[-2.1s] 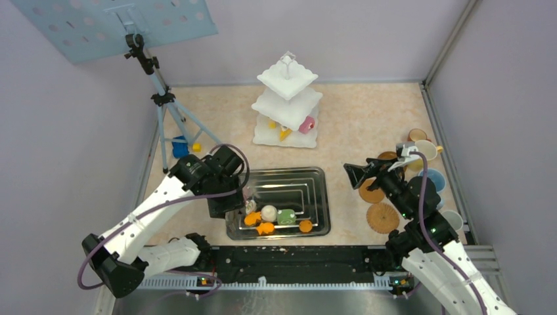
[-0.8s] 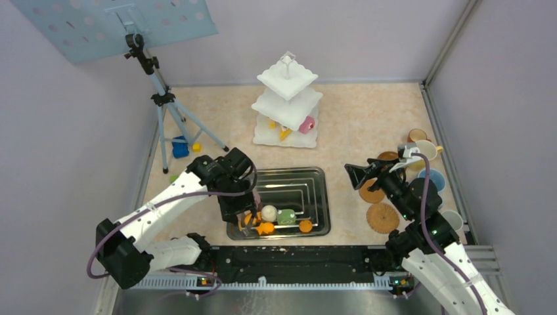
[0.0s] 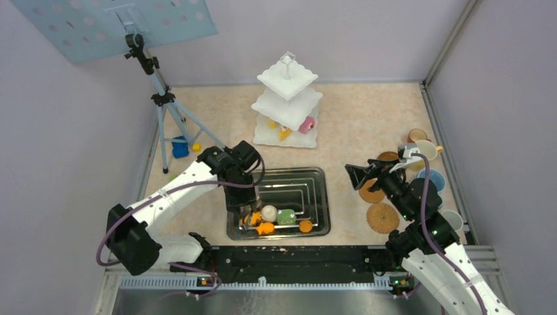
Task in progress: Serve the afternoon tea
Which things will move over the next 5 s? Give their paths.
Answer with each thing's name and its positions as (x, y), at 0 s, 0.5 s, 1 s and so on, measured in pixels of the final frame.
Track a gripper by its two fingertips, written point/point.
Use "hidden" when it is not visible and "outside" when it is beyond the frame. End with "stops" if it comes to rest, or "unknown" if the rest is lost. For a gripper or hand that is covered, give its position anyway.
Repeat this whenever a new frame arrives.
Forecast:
metal tongs with pink tips: (248, 208) (249, 180) (262, 146) (270, 122) (269, 136) (267, 163) (265, 190) (270, 208) (274, 215) (274, 217) hidden
robot's left gripper: (242, 214)/(254, 211) (243, 185)/(255, 184) (262, 142)/(273, 143) (263, 123)/(274, 124) (260, 120)/(274, 121) (248, 130)/(264, 131) (239, 184)/(254, 186) (258, 213)/(271, 220) (259, 214)/(271, 225) (259, 216)/(270, 228) (260, 210)/(268, 219)

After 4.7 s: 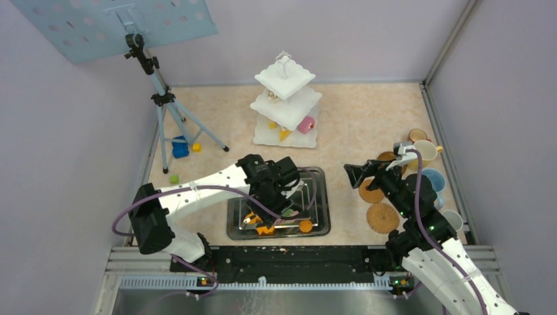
metal tongs with pink tips: (273, 218) hidden hidden (314, 114) (310, 112) (306, 113) hidden (290, 157) (260, 199) (256, 207) (255, 210)
green roll cake: (288, 214) hidden hidden (317, 90) (313, 93) (309, 96) hidden (307, 100) stops
robot's left gripper: (259, 216)/(269, 227) (267, 195)/(275, 203) (294, 137)/(304, 144) (299, 112)/(308, 118) (294, 113)/(302, 119) (292, 115)/(305, 124) (298, 114)/(313, 122) (280, 152)/(293, 161) (249, 200)/(263, 207) (245, 212)/(259, 218) (241, 209)/(255, 216)

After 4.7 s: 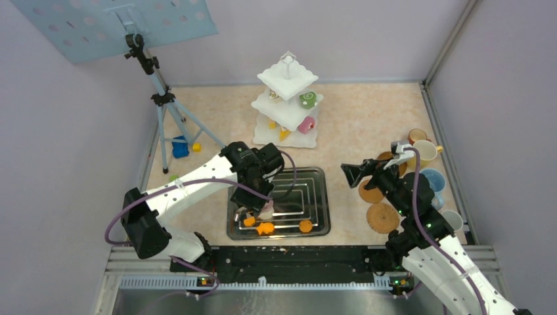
metal tongs with pink tips: (255, 210) (256, 211) (256, 213) (257, 214) (258, 216) (260, 218) (266, 200) (275, 166) (273, 136) (280, 129) (280, 131)
round cream-white pastry: (265, 211) (267, 212) (268, 214) (270, 215) (271, 215) (271, 214) hidden hidden (280, 106) (287, 109) (290, 111)
robot's left gripper: (243, 211)/(256, 217) (240, 209)/(254, 216) (242, 213)/(256, 220) (243, 212)/(257, 219) (245, 215)/(259, 222) (246, 217)/(260, 225) (248, 215)/(260, 222) (264, 170)/(276, 176) (260, 136)/(271, 139) (270, 133)/(281, 136) (272, 131)/(287, 135)

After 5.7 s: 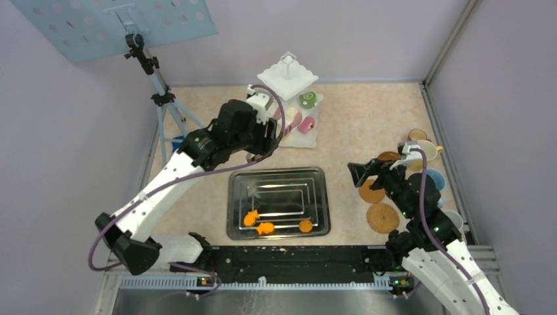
metal tongs with pink tips: (276, 135) (285, 207) (289, 225) (290, 229) (286, 230) (288, 228) (288, 227) (283, 219) (276, 207) stops
round orange biscuit: (305, 226) (305, 226) (305, 226) (305, 226) hidden hidden hidden hidden (294, 204) stops
robot's left gripper: (262, 139)/(278, 145) (275, 204)/(286, 215) (278, 220)/(289, 233) (278, 225)/(288, 238) (271, 223)/(281, 236) (271, 218)/(279, 228) (272, 215)/(279, 223) (274, 210)/(281, 218) (271, 207)/(278, 212) (272, 209)/(282, 217) (268, 207)/(279, 216)
robot's right gripper: (349, 163)/(373, 160) (350, 163)/(373, 160) (350, 165)/(374, 161) (351, 165)/(375, 162) (351, 165)/(375, 162) (351, 165)/(375, 162) (352, 165)/(375, 162) (374, 150)/(402, 147) (371, 151)/(400, 149) (370, 152)/(398, 150) (368, 154)/(396, 152)

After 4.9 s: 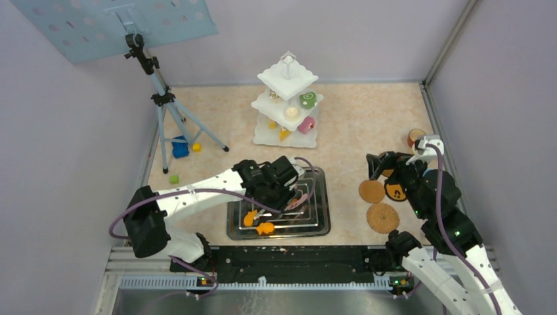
robot's left gripper: (269, 207)/(280, 216) (267, 207)/(279, 216) (266, 213)/(277, 222) (262, 215)/(272, 225) (264, 213)/(273, 221) (265, 207)/(273, 214) (268, 211)/(279, 221) (268, 212)/(279, 224) (268, 213)/(278, 224) (268, 215)/(276, 224) (271, 210)/(279, 219)

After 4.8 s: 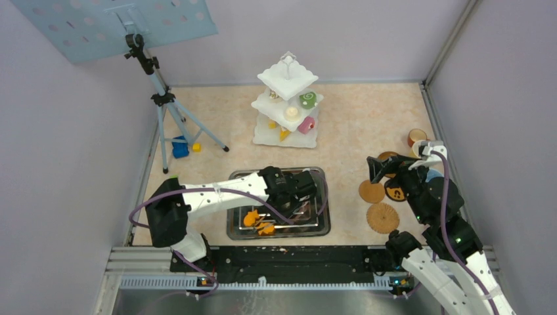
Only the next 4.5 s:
metal tongs with pink tips: (282, 214) (284, 180) (283, 104) (285, 101) (285, 102) (265, 126) (250, 180) (239, 220) (239, 225) (239, 230)
round orange biscuit: hidden hidden (300, 70) (301, 79) stops
robot's left gripper: (271, 212)/(279, 221) (272, 182)/(281, 189) (270, 104)/(281, 110) (272, 103)/(282, 109) (270, 103)/(284, 111) (248, 127)/(264, 134) (230, 208)/(245, 211) (225, 227)/(241, 230) (223, 232)/(239, 235) (224, 235)/(238, 240)

